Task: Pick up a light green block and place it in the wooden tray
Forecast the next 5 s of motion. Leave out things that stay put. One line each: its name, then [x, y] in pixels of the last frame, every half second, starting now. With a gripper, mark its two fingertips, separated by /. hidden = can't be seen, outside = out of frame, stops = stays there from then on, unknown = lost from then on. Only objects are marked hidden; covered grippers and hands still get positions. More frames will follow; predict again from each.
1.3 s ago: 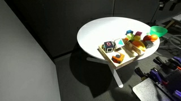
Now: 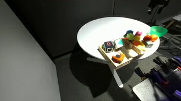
light green block: [130, 37] [130, 37] [130, 37] [130, 37] [130, 37] [130, 37] [130, 37] [130, 37] [130, 37] [129, 36] [132, 33]
gripper: [159, 14]/[150, 15] [152, 21]/[144, 22] [146, 26]/[139, 28] [140, 28]/[132, 31] [136, 30]/[129, 32] [136, 30]/[129, 32] [136, 31]/[129, 34] [133, 33]/[127, 35] [131, 34]/[125, 36] [129, 34]/[126, 35] [132, 31]/[128, 32]

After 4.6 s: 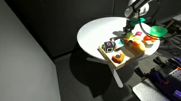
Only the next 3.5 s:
light green block: [129, 36] [132, 33] [132, 35] [131, 37] [130, 40] [128, 43] [126, 47] [126, 47]
gripper: [130, 33]/[126, 35] [133, 30]/[129, 32] [135, 31]/[132, 32] [133, 34]/[130, 35] [129, 37]/[127, 39] [130, 37]/[127, 41] [138, 35]/[133, 39] [148, 34]/[141, 38]

